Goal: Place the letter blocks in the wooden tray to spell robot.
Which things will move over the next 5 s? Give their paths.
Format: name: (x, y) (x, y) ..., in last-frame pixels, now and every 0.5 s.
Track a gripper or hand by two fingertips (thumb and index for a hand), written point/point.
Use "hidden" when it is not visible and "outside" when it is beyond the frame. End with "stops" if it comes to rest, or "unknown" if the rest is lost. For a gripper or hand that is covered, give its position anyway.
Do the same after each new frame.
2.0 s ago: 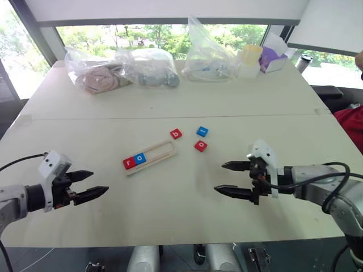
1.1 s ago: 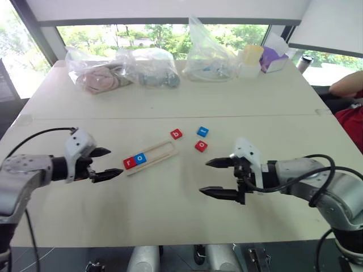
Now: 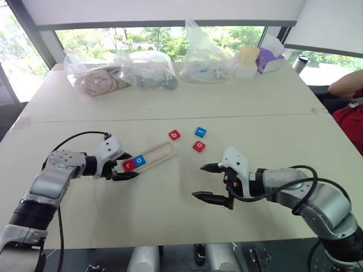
wooden tray: (149, 159) (161, 169) (172, 158) (169, 159) (162, 160) (162, 159) (162, 160) (156, 159) stops
red letter r block: (129, 165) (138, 168) (151, 156) (149, 157) (141, 156) (142, 155) (141, 155) (136, 156) stops
blue letter o block: (139, 161) (150, 167) (162, 156) (159, 157) (152, 157) (152, 156) (153, 157) (146, 157) stops
red letter b block: (174, 135) (176, 135) (179, 134) (177, 134) (170, 134) (178, 131) (209, 125) (211, 154) stops
red letter o block: (199, 146) (201, 147) (203, 146) (202, 146) hidden hidden (195, 146) (188, 145) stops
blue letter t block: (200, 132) (203, 132) (205, 132) (204, 132) hidden (197, 131) (197, 131) (189, 130) stops
left gripper: (132, 156)/(140, 173) (146, 159)/(145, 180) (158, 148)/(156, 168) (152, 148)/(150, 169) (123, 147)/(124, 169) (116, 150)/(123, 173) (136, 149)/(145, 172) (148, 146)/(155, 169) (142, 150)/(149, 175) (138, 155)/(142, 182) (136, 153)/(141, 179)
right gripper: (200, 168)/(192, 193) (206, 164)/(197, 189) (208, 164)/(197, 186) (202, 153)/(189, 172) (176, 126)/(164, 140) (180, 125)/(173, 135) (212, 122)/(205, 130) (215, 145)/(207, 156) (230, 131)/(209, 147) (212, 144)/(209, 167) (208, 147)/(208, 165)

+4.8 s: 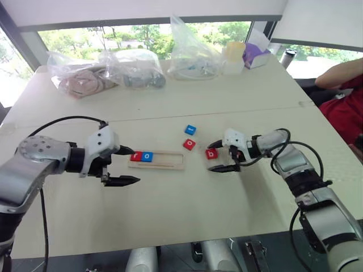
red letter b block: (212, 154) (209, 152) (170, 149) (157, 151) (156, 153) (155, 155) (152, 156) stops
red letter o block: (189, 144) (188, 144) hidden hidden hidden (187, 144) (184, 144) (183, 144) (184, 143) (200, 153) (209, 157)
blue letter t block: (191, 130) (189, 130) hidden (187, 130) hidden hidden (183, 130) stops
left gripper: (136, 153)/(141, 180) (136, 153)/(141, 179) (102, 150)/(113, 172) (105, 151)/(116, 171) (109, 151)/(120, 171) (111, 150)/(122, 170) (125, 145)/(136, 166) (133, 141)/(142, 162) (129, 140)/(139, 161) (131, 140)/(141, 160) (130, 137)/(140, 158)
right gripper: (208, 147)/(208, 169) (209, 146)/(209, 159) (173, 144)/(171, 156) (160, 145)/(156, 157) (160, 138)/(154, 153) (161, 128)/(153, 148) (182, 128)/(169, 145) (194, 133)/(180, 145) (190, 139)/(180, 147) (202, 147)/(195, 156) (216, 146)/(203, 157)
human hand: (361, 148)/(349, 145) (360, 147)/(347, 143) (358, 146)/(345, 142) (357, 146)/(344, 142) (358, 146)/(345, 143) (359, 147)/(346, 144) (355, 144)/(342, 141) (351, 142)/(338, 139) (351, 142)/(338, 139) (351, 142)/(338, 139) (354, 143)/(341, 140)

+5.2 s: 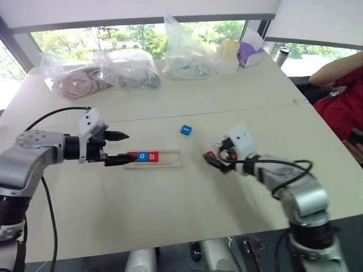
red letter o block: (210, 157) (207, 158) (206, 159) (175, 148) (162, 150) (159, 154) (161, 157) stops
blue letter t block: (186, 130) (185, 131) (184, 131) (183, 131) hidden (181, 130) (181, 130) (181, 131) (181, 131) (181, 130) (213, 148)
left gripper: (129, 137)/(138, 157) (129, 140)/(137, 162) (128, 144)/(136, 167) (118, 149)/(127, 170) (117, 159)/(127, 180) (115, 159)/(125, 179) (115, 155)/(126, 175) (116, 151)/(128, 171) (120, 142)/(132, 162) (122, 139)/(134, 159) (149, 125)/(161, 146)
right gripper: (221, 142)/(203, 155) (214, 143)/(207, 160) (207, 154)/(208, 165) (178, 142)/(177, 154) (165, 145)/(162, 156) (162, 147)/(160, 159) (161, 144)/(158, 167) (176, 117)/(169, 139) (182, 123)/(174, 136) (187, 125)/(178, 134) (215, 143)/(209, 152)

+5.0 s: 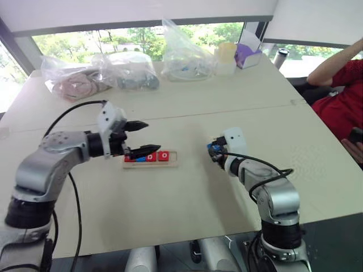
red letter o block: (163, 156) (161, 157) (163, 157) (163, 157) (162, 157) (162, 157) (162, 157) (159, 157) stops
blue letter t block: (213, 148) (214, 153) (216, 153) (216, 153) (193, 140) (177, 152) (173, 157) (170, 156) stops
left gripper: (149, 125)/(161, 146) (153, 128)/(164, 149) (148, 137)/(158, 159) (145, 147)/(153, 171) (123, 143)/(133, 164) (114, 144)/(125, 164) (114, 143)/(126, 163) (115, 141)/(127, 161) (115, 139)/(128, 159) stops
right gripper: (215, 143)/(209, 152) (217, 142)/(197, 156) (218, 141)/(209, 158) (218, 140)/(216, 160) (196, 134)/(194, 147) (181, 147)/(179, 158) (176, 151)/(174, 163) (173, 148)/(170, 163) (171, 145)/(167, 164) (180, 130)/(174, 150) (178, 135)/(171, 154)

